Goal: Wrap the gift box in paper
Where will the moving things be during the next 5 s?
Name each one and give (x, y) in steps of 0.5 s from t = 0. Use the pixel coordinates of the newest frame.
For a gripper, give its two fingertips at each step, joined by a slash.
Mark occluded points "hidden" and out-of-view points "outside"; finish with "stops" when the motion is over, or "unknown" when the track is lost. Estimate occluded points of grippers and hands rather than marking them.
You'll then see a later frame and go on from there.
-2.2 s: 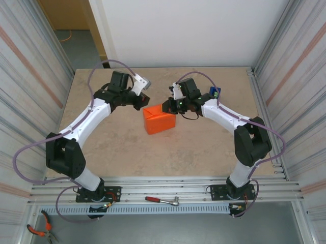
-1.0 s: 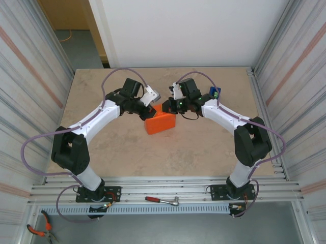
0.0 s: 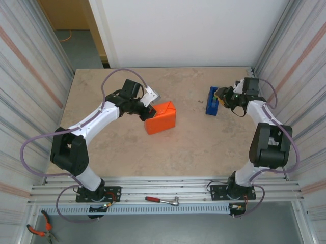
piece of clear tape: (214, 103) (214, 103) (214, 103) (214, 103) (214, 103) (213, 104) (212, 106) (212, 109) (212, 111) (210, 113) (206, 117)
robot's right gripper: (215, 94)/(218, 98) (216, 100)/(219, 104) (214, 101)/(216, 104) (214, 102)/(215, 103) (214, 102)/(215, 102) (214, 99)/(214, 99) (213, 105)/(213, 106) (213, 109)/(213, 110) (213, 113)/(213, 113) (210, 113)/(210, 113) (205, 117)/(205, 118)

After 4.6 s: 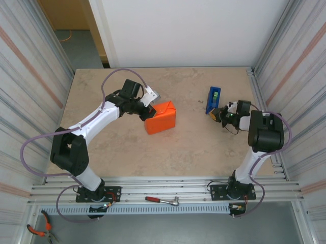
piece of clear tape: (209, 113) (204, 117) (192, 113) (174, 113) (162, 112) stops
robot's left gripper: (156, 113)/(156, 113) (156, 113)/(156, 113) (156, 113)/(156, 113) (156, 113)/(156, 113) (156, 113)/(156, 113) (156, 113)/(156, 113) (156, 113)/(156, 113) (156, 113)/(156, 113) (157, 112)/(157, 112) (160, 105)/(160, 105) (162, 107)/(163, 107)
robot's right gripper: (209, 112)/(209, 113) (204, 117)/(204, 117) (192, 112)/(192, 112) (173, 113)/(173, 113) (162, 112)/(162, 112) (160, 111)/(161, 111) (162, 112)/(162, 113) stops

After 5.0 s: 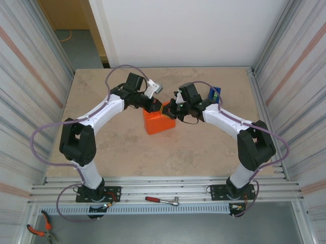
robot's left gripper: (162, 107)/(163, 107) (162, 107)/(162, 107) (163, 104)/(163, 104) (163, 106)/(163, 107) (159, 109)/(159, 109) (157, 113)/(158, 114) (157, 114)/(157, 114) (157, 115)/(158, 115) (156, 109)/(156, 110) (155, 111)/(155, 112) (155, 116)/(156, 116)

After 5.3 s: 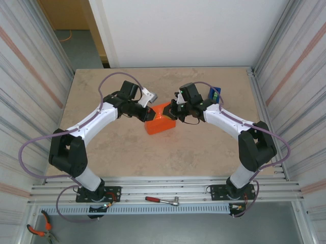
robot's right gripper: (163, 114)/(163, 114) (163, 113)/(165, 114) (162, 113)/(164, 114) (161, 113)/(163, 114) (161, 113)/(165, 116) (171, 113)/(174, 116) (162, 108)/(162, 108) (159, 111)/(159, 112) (161, 113)/(161, 113) (164, 119)/(164, 119) (164, 118)/(164, 118)

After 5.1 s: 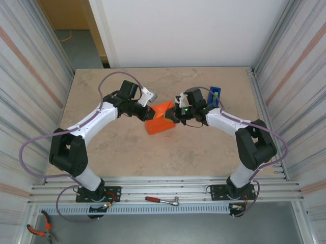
robot's left gripper: (155, 116)/(156, 116) (155, 115)/(156, 116) (157, 114)/(157, 115) (142, 104)/(155, 109) (132, 112)/(146, 113) (136, 109)/(148, 106) (146, 111)/(156, 106) (151, 107)/(160, 102) (142, 98)/(151, 93) (131, 116)/(143, 114) (136, 132)/(149, 131)
robot's right gripper: (163, 117)/(163, 117) (164, 120)/(165, 120) (171, 113)/(171, 113) (158, 103)/(158, 103) (157, 106)/(158, 107) (175, 90)/(180, 95) (173, 100)/(178, 105) (171, 106)/(176, 113) (183, 102)/(189, 109) (176, 132)/(185, 135) (173, 134)/(183, 137)

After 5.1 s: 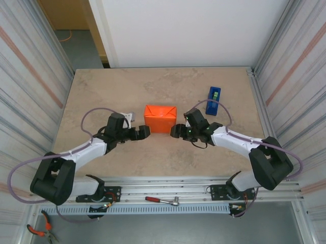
orange wrapped gift box: (160, 119) (161, 117) (161, 109) (160, 101) stops
piece of clear tape: (161, 113) (162, 110) (161, 97) hidden hidden hidden hidden hidden hidden hidden hidden
robot's left gripper: (136, 131)/(149, 130) (140, 124)/(153, 123) (141, 107)/(154, 105) (133, 95)/(146, 95) (108, 98)/(127, 102) (97, 112)/(116, 116) (98, 112)/(116, 115) (104, 115)/(121, 119) (102, 111)/(118, 113) stops
robot's right gripper: (172, 132)/(182, 135) (172, 121)/(182, 124) (176, 107)/(184, 111) (181, 101)/(191, 106) (199, 102)/(215, 107) (220, 107)/(238, 111) (221, 115)/(239, 119) (223, 113)/(240, 116) (219, 110)/(235, 112) stops

